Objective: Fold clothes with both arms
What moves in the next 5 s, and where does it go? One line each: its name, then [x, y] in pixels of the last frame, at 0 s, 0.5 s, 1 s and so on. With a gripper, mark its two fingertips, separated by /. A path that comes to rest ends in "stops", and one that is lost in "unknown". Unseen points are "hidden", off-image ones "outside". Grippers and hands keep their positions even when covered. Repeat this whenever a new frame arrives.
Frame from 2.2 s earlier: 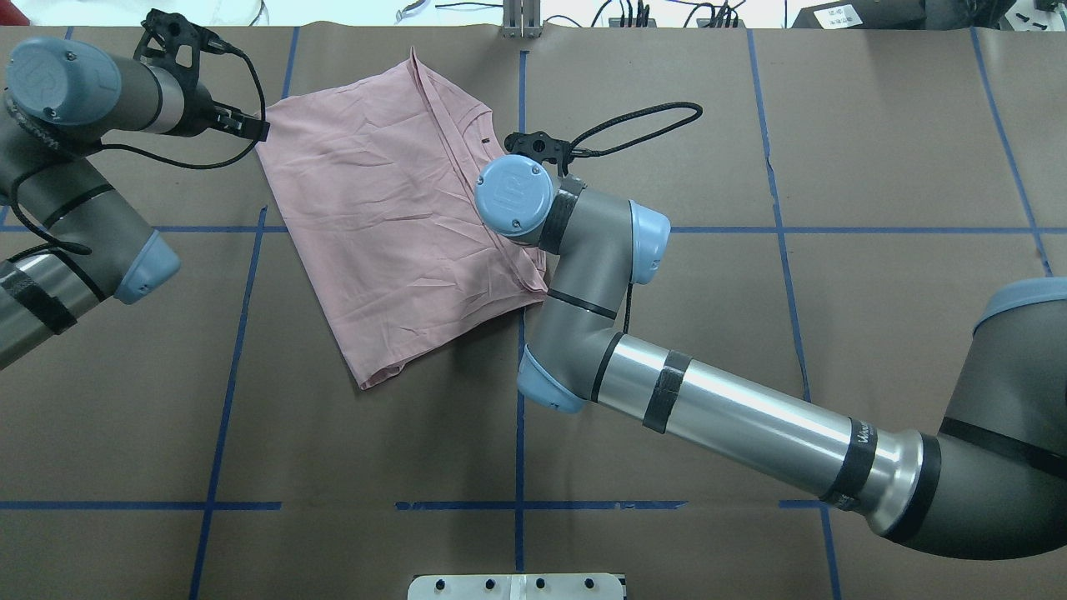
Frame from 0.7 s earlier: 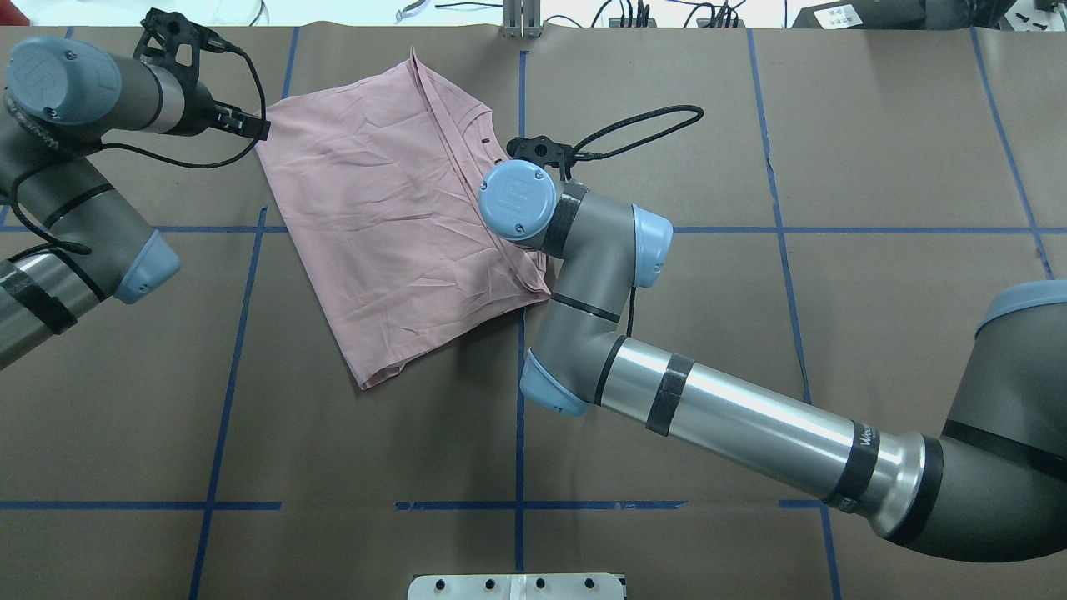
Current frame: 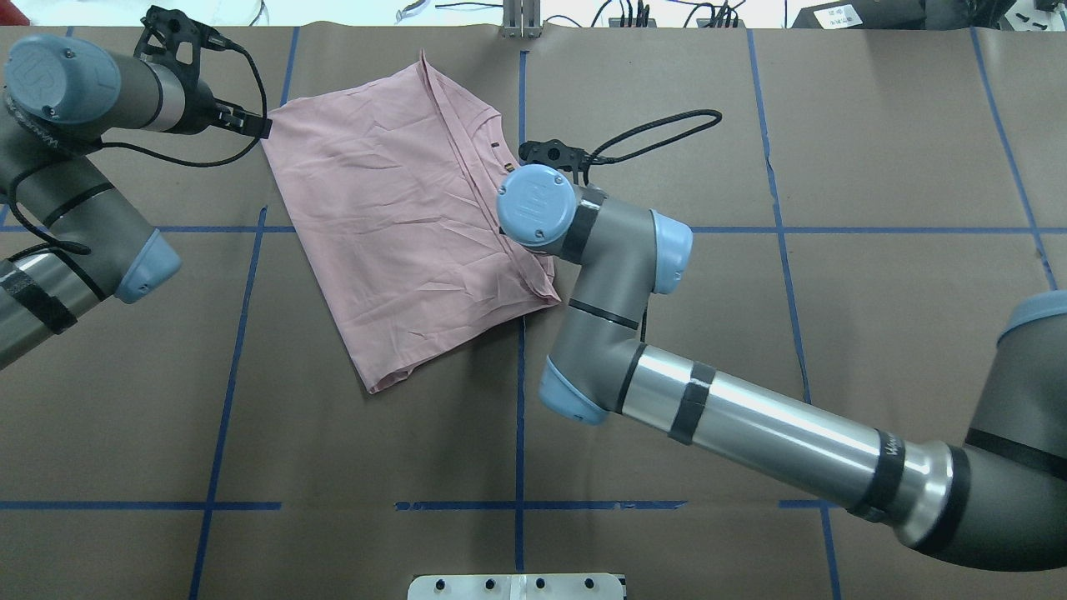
pink shirt: [407, 225] [481, 270] [521, 293] stops
robot's left gripper: [212, 104]/[268, 126] [216, 102]/[272, 124] [221, 106]/[277, 127] [235, 119]/[291, 134] [283, 247]/[338, 251] [339, 377]/[399, 370] [403, 445]/[450, 435] [405, 451]/[446, 442] [405, 452]/[444, 443] [425, 448]/[426, 447] [427, 447]/[427, 447]
robot's right gripper: [550, 240]/[551, 240] [615, 311]/[616, 311] [644, 365]/[645, 365] [626, 368]/[664, 369] [630, 371]/[697, 376] stops

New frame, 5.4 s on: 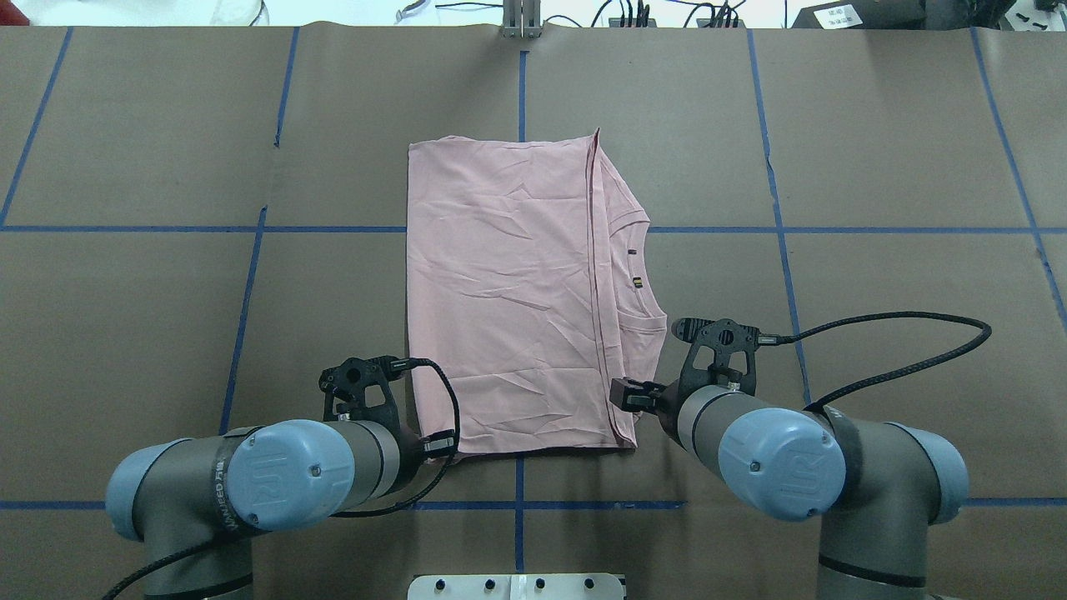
robot's right gripper: [625, 385]/[687, 393] [611, 396]/[661, 403] [609, 404]/[653, 410] [609, 404]/[644, 408] [608, 401]/[644, 405] [606, 401]/[641, 405] [606, 400]/[631, 403] [617, 398]/[627, 399] [604, 395]/[646, 399] stops

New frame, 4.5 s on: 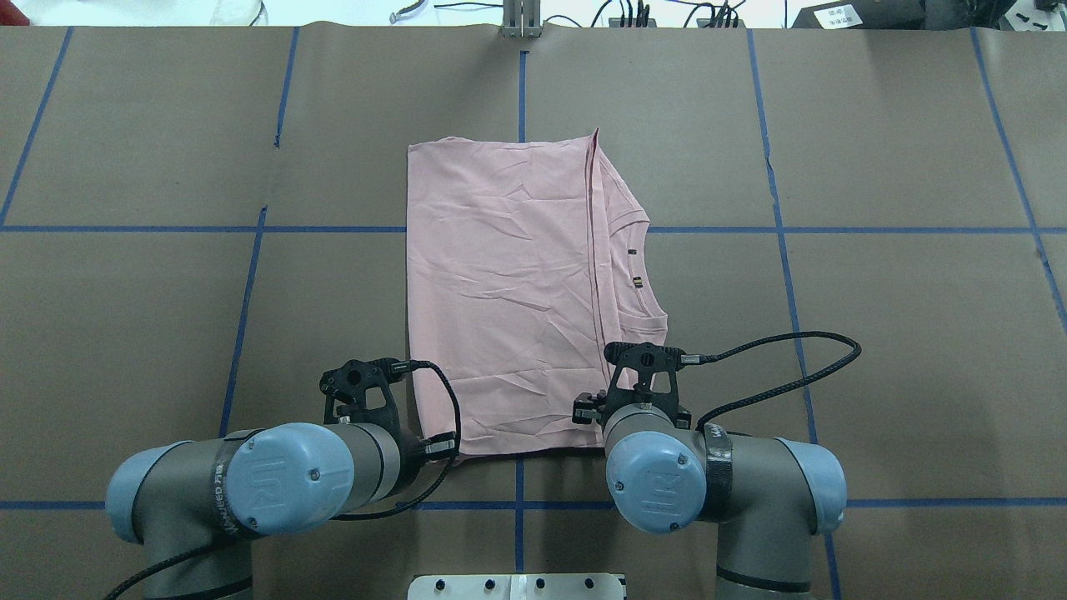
pink shirt: [525, 295] [525, 296] [525, 297] [525, 298] [519, 353] [517, 352] [517, 331] [515, 326] stops
robot's left gripper: [431, 448]/[431, 448] [431, 447]/[432, 447] [432, 447]/[432, 447] [430, 444]/[431, 444] [383, 473]/[384, 472] [373, 419]/[373, 419] [383, 302]/[383, 302] [396, 256]/[397, 256] [386, 239]/[400, 240] [318, 214]/[381, 224] [290, 200]/[358, 216]
robot's right gripper: [603, 397]/[645, 401] [606, 398]/[646, 402] [621, 399]/[629, 399] [616, 393]/[620, 394] [633, 409]/[637, 410] [619, 402]/[623, 403] [608, 320]/[612, 320] [580, 268]/[583, 269] [560, 251]/[579, 253] [527, 247]/[583, 253] [563, 236]/[632, 235]

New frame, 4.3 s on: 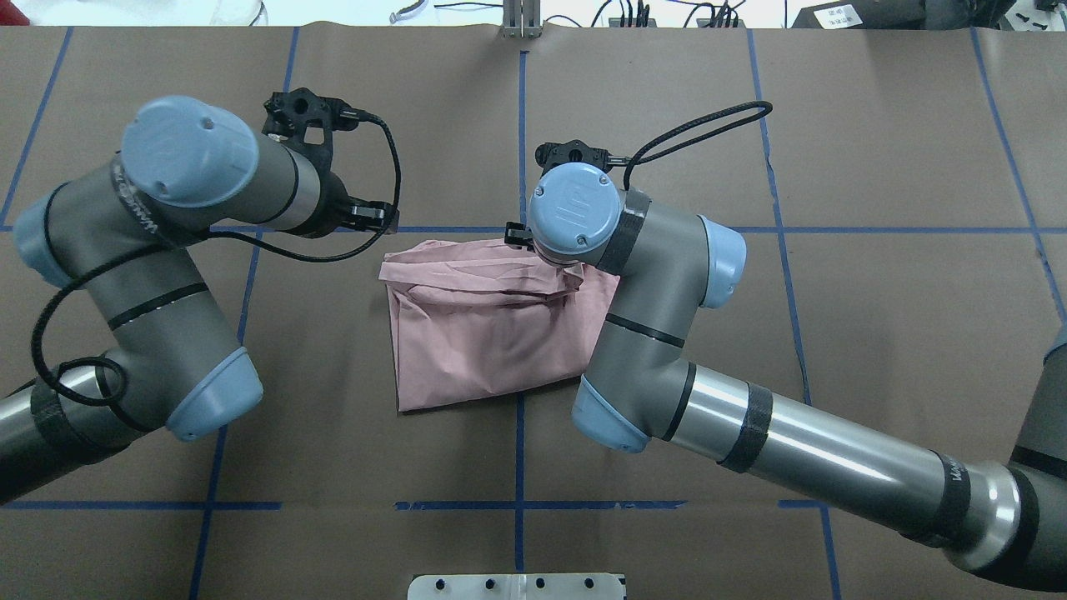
robot's left gripper: [344, 220]/[389, 226] [313, 210]/[378, 221] [192, 154]/[263, 185] outside/[12, 135] outside outside outside outside outside outside outside
robot's right gripper: [540, 248]/[578, 252] [528, 249]/[592, 253] [672, 196]/[744, 186] [985, 189]/[1062, 166] outside outside outside outside outside outside outside

